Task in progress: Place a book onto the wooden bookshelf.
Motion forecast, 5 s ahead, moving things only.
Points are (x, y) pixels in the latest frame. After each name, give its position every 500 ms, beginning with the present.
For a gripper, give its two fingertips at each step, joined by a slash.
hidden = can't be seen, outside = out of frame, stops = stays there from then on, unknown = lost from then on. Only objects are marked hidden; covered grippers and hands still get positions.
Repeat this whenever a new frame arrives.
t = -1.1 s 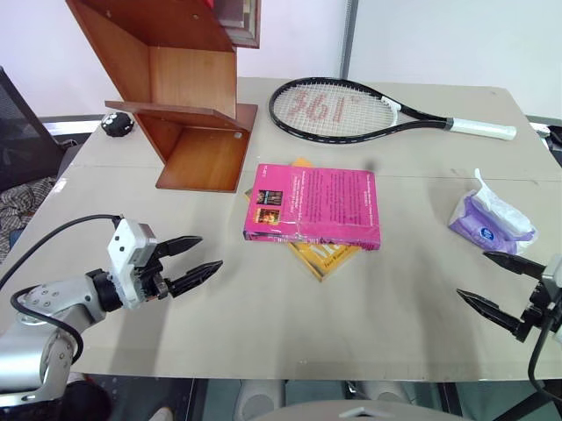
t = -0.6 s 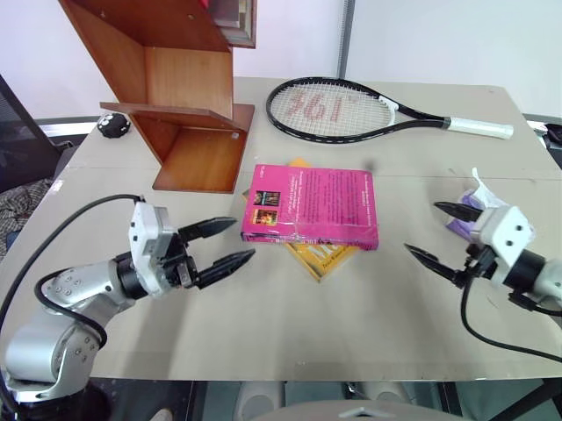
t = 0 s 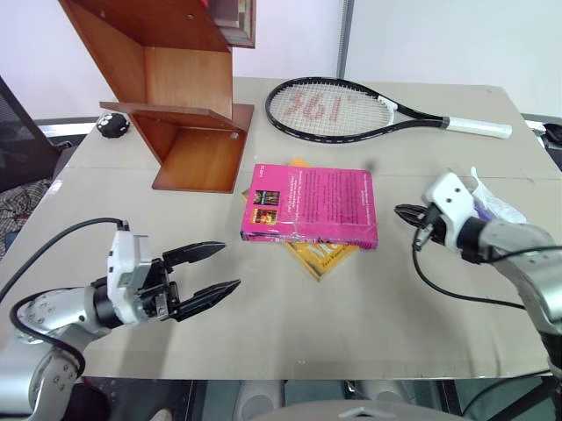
pink book: (310, 205) (289, 206) (278, 207) (283, 208) (284, 206) (297, 178) (335, 75) (259, 69) (165, 57) (166, 96) (164, 97)
wooden bookshelf: (173, 86) (173, 86) (173, 86) (183, 88) (184, 89) (185, 90) (181, 86) (172, 85) (162, 83) stops
left gripper: (227, 245)/(241, 281) (221, 251)/(234, 289) (234, 272)/(255, 286) (285, 236)/(283, 252) (279, 220)/(277, 239) (283, 195)/(278, 209) (305, 120)/(291, 111) (222, 73)/(219, 62) (131, 49)/(131, 36) (156, 103)/(157, 91) (211, 139)/(217, 149)
right gripper: (395, 207)/(393, 210) (353, 208)/(353, 212) (387, 212)/(378, 237) (421, 246)/(416, 310) (426, 239)/(418, 304) (431, 231)/(419, 294) (446, 217)/(428, 270) (449, 180)/(428, 232) (460, 142)/(434, 201) (477, 137)/(445, 194) (474, 156)/(445, 207)

